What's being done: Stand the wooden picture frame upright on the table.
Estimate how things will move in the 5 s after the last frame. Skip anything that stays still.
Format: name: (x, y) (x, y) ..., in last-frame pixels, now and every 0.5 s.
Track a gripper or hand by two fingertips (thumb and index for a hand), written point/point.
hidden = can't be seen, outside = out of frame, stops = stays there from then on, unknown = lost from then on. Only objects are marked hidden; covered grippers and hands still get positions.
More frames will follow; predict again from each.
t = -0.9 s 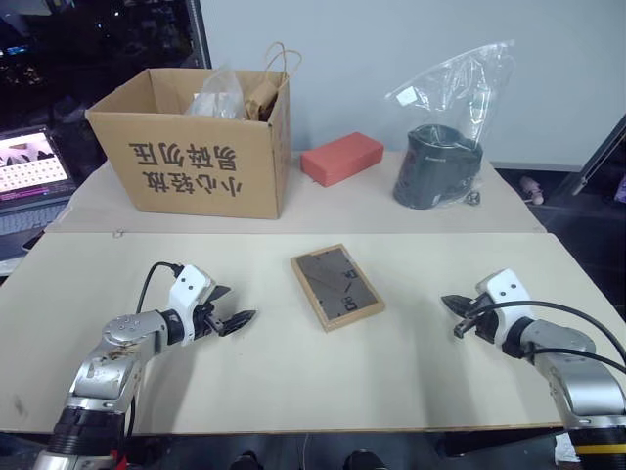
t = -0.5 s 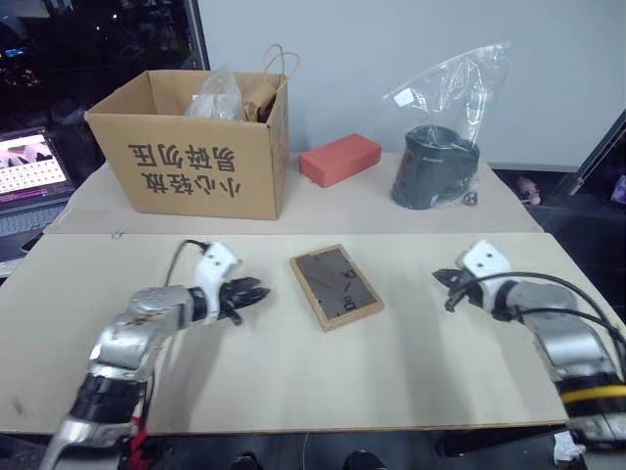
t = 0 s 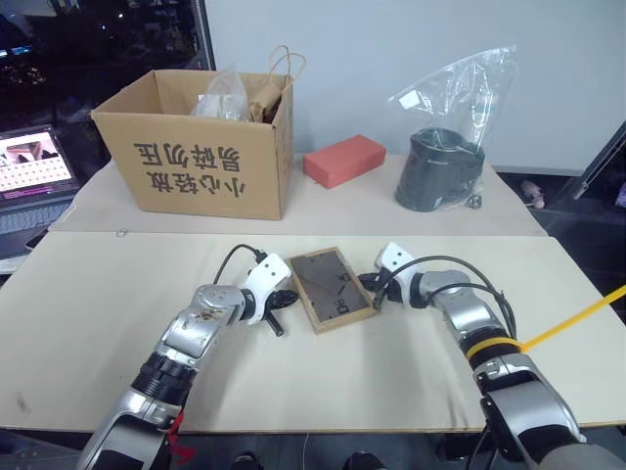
wooden picture frame: (332, 289) (305, 313) (300, 316) (295, 318) (298, 315) (296, 314) (296, 301) (312, 292) (314, 287) (316, 281) (313, 281)
left gripper: (298, 297)/(296, 294) (272, 323)/(270, 320) (263, 332)/(261, 332) (255, 342)/(252, 343) (296, 338)/(287, 346) (301, 336)/(297, 343) (300, 326)/(297, 333) (316, 318)/(312, 325) (317, 312)/(314, 320) (319, 307)/(315, 315) (316, 305)/(312, 313)
right gripper: (357, 278)/(359, 276) (342, 318)/(344, 315) (349, 317)/(351, 315) (356, 316)/(358, 314) (338, 328)/(340, 325) (337, 331)/(339, 329) (366, 284)/(371, 274) (334, 299)/(341, 281) (318, 307)/(329, 281) (321, 308)/(336, 276) (370, 287)/(380, 252)
human hand: outside outside outside outside (16, 233)/(35, 230) (10, 236)/(29, 233) (3, 238)/(19, 235) (4, 238)/(19, 234) (5, 236)/(20, 233) (2, 218)/(7, 212) (2, 211)/(9, 206)

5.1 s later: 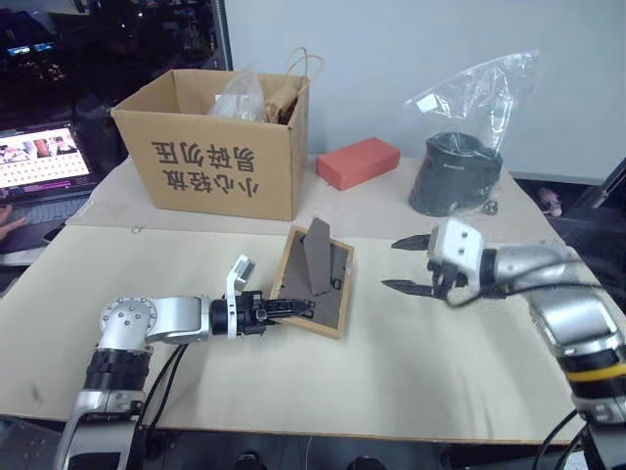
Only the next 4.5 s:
wooden picture frame: (312, 281) (321, 286) (331, 282) (328, 275) (322, 291) (335, 259) (356, 223) (353, 240) (349, 256) (347, 266)
left gripper: (315, 305)/(311, 312) (326, 307)/(322, 315) (335, 304)/(331, 311) (333, 296)/(323, 312) (328, 308)/(317, 324) (286, 299)/(271, 291) (240, 297)/(224, 258) (240, 288)/(221, 255) (241, 279)/(218, 251) (240, 284)/(213, 259)
right gripper: (381, 282)/(391, 246) (373, 248)/(363, 278) (357, 249)/(358, 280) (359, 245)/(358, 266) (350, 261)/(352, 276) (354, 262)/(358, 266) (356, 264)/(364, 256) (368, 293)/(379, 283) (381, 322)/(393, 311) (399, 342)/(417, 324)
human hand: (2, 211)/(11, 206) (2, 214)/(15, 211) (3, 228)/(20, 223) (7, 229)/(27, 228) (6, 231)/(25, 229) (4, 231)/(21, 228) (1, 230)/(14, 226) outside outside outside

